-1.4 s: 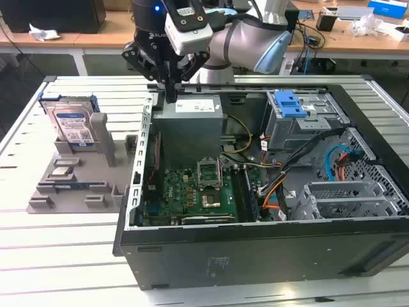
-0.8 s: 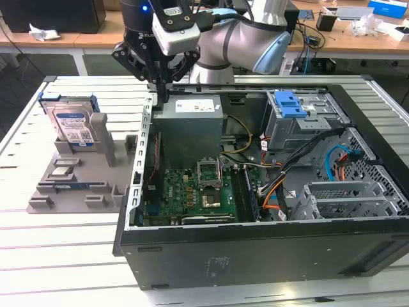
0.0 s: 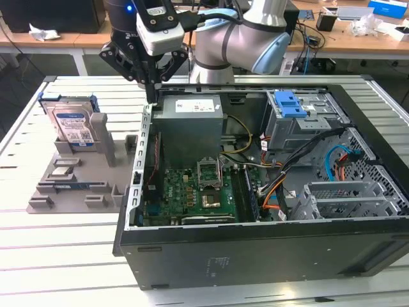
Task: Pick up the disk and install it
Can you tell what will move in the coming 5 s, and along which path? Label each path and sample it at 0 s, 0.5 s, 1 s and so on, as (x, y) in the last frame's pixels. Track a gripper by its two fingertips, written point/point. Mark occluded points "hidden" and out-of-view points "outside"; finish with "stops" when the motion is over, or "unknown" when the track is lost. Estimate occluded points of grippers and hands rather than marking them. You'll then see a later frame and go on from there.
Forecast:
gripper: (158, 102)/(158, 102) (154, 102)/(154, 102) (151, 102)/(151, 102) (149, 102)/(149, 102) (147, 102)/(146, 102) (143, 102)/(143, 102) (140, 102)/(140, 102) (134, 102)/(134, 102) (124, 102)/(124, 102) (116, 102)/(116, 102) (106, 103)/(106, 103)

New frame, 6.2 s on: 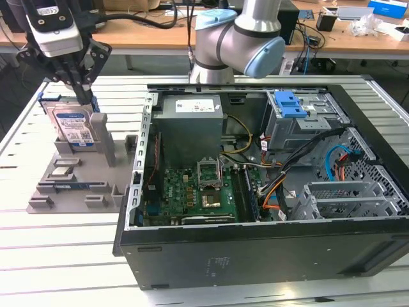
gripper: (90, 103)/(90, 103) (85, 103)/(84, 103) (79, 103)/(79, 103) (73, 103)/(73, 103) (67, 103)/(67, 103) (61, 103)/(61, 103) (56, 104)/(56, 104) (54, 102)/(54, 102) (49, 100)/(49, 100) (44, 99)/(44, 99) (42, 98)/(41, 98)

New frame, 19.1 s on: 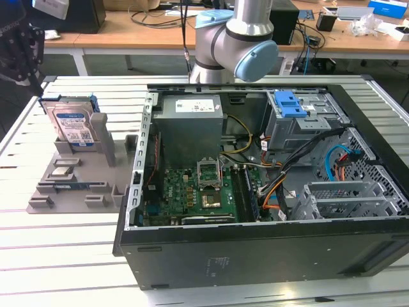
gripper: (38, 95)/(38, 95) (37, 95)/(37, 95) (37, 95)/(37, 95) (40, 92)/(35, 99) (42, 89)/(32, 101) (43, 86)/(31, 101) (46, 81)/(35, 95) (50, 82)/(40, 96) (54, 84)/(44, 98) (56, 84)/(47, 97) (58, 85)/(49, 98)

